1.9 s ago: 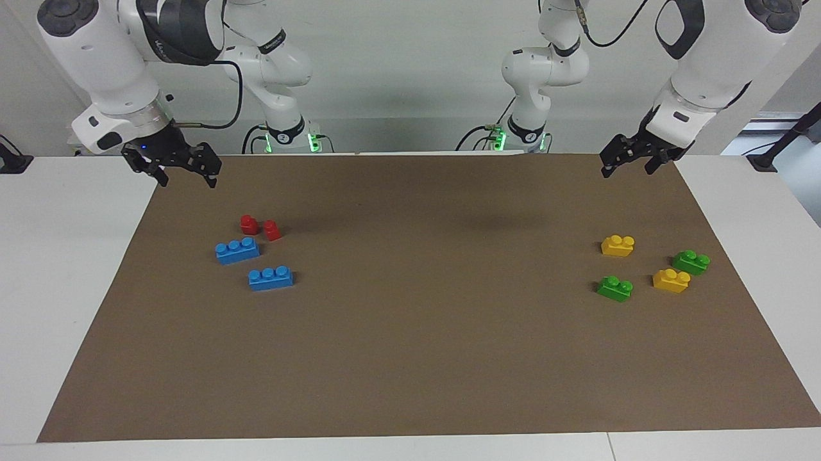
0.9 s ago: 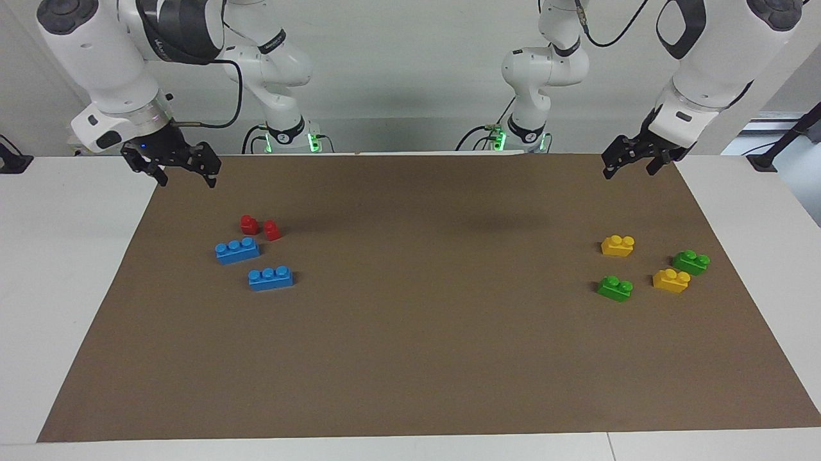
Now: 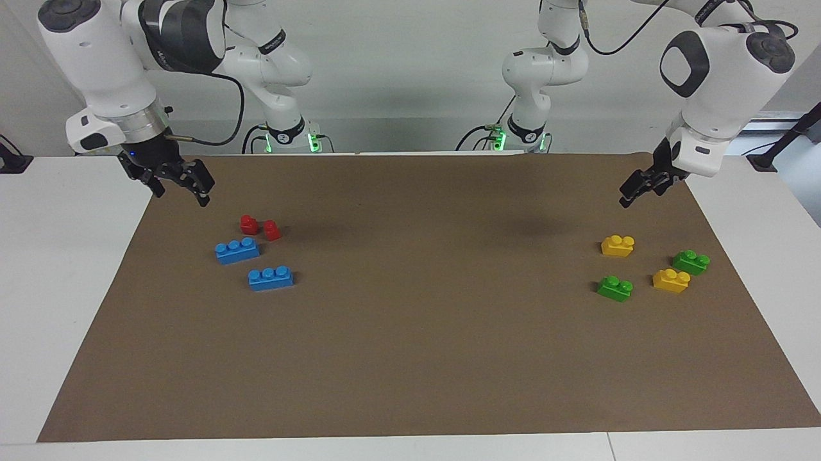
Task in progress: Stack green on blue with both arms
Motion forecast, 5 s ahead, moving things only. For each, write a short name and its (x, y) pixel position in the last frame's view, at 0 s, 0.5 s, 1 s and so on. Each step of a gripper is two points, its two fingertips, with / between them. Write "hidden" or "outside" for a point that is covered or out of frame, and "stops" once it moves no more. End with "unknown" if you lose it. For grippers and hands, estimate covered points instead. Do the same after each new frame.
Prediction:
green two-stud brick: (614, 288) (614, 288) (614, 288) (614, 288) (614, 288) (614, 288) (614, 288) (614, 290) (612, 285) (606, 265) (593, 243)
robot's left gripper: (627, 203)/(658, 192) (623, 234)/(649, 218) (625, 265)/(641, 241) (629, 290)/(634, 262) (630, 302)/(632, 273) (628, 304)/(627, 275) (627, 305)/(626, 277) (625, 300)/(625, 290) (623, 298)/(622, 287) (619, 274)/(618, 263) (607, 255)/(605, 243)
robot's right gripper: (161, 195)/(204, 202) (196, 229)/(216, 254) (234, 244)/(234, 277) (244, 254)/(241, 288) (252, 259)/(251, 293) (254, 259)/(255, 292) (255, 263)/(254, 296) (256, 266)/(253, 299) (258, 269)/(254, 301) (261, 276)/(259, 295) (262, 278)/(261, 290)

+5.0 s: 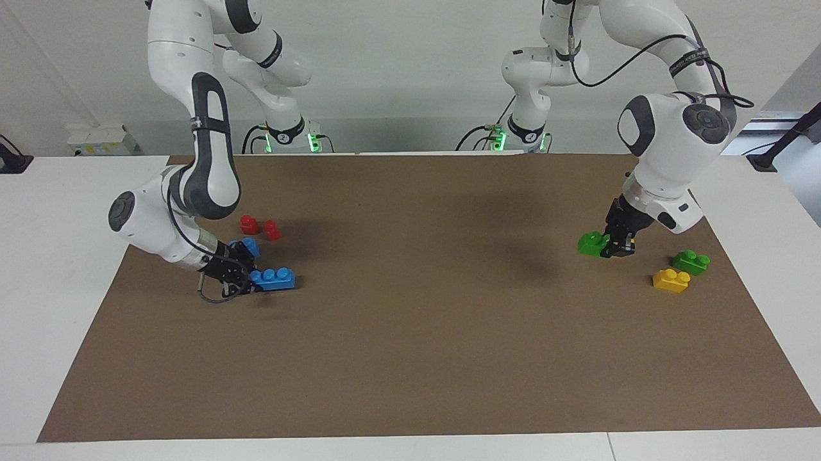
blue three-stud brick: (273, 279) (291, 264) (378, 245) (425, 240) (440, 235) (435, 240) stops
green two-stud brick: (594, 243) (578, 241) (554, 240) (533, 236) (514, 232) (483, 229) (465, 226) (449, 224) (446, 225) stops
robot's left gripper: (607, 255)/(606, 244) (591, 251)/(588, 239) (567, 249)/(563, 237) (546, 246)/(542, 234) (530, 241)/(526, 230) (495, 238)/(493, 228) (473, 235)/(471, 225) (458, 233)/(457, 223) (456, 234)/(455, 225) stops
robot's right gripper: (262, 278)/(261, 290) (276, 265)/(276, 277) (360, 245)/(361, 258) (412, 239)/(412, 251) (426, 234)/(427, 245) (422, 239)/(423, 249) stops

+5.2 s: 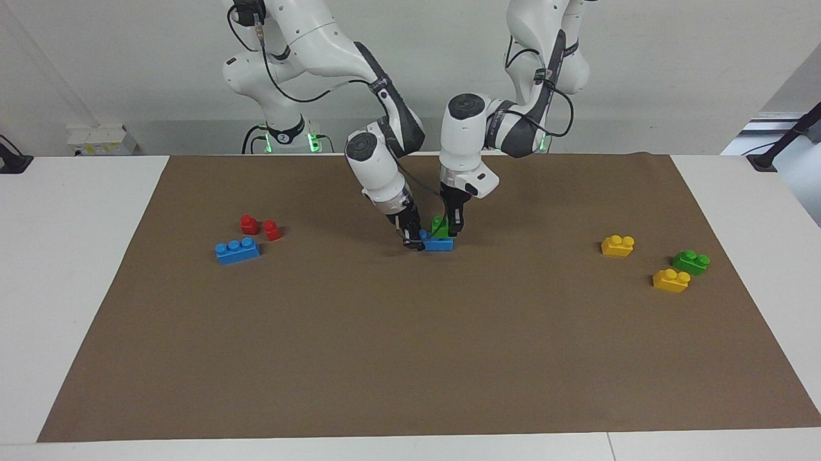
robot's left gripper: (453, 236)/(451, 227) (450, 239)/(449, 230) (455, 245)/(452, 228) (480, 255)/(472, 230) (527, 259)/(520, 232) (554, 259)/(558, 231) (587, 254)/(605, 230) (598, 241)/(630, 226) (599, 221)/(636, 212) (605, 190)/(643, 183) (604, 178)/(641, 173)
robot's right gripper: (423, 240)/(423, 250) (423, 240)/(423, 250) (422, 240)/(422, 250) (418, 234)/(416, 257) (401, 239)/(398, 264) (364, 235)/(368, 263) (305, 224)/(321, 246) (253, 213)/(282, 226) (224, 197)/(262, 200) (196, 184)/(237, 186) (184, 185)/(226, 187)

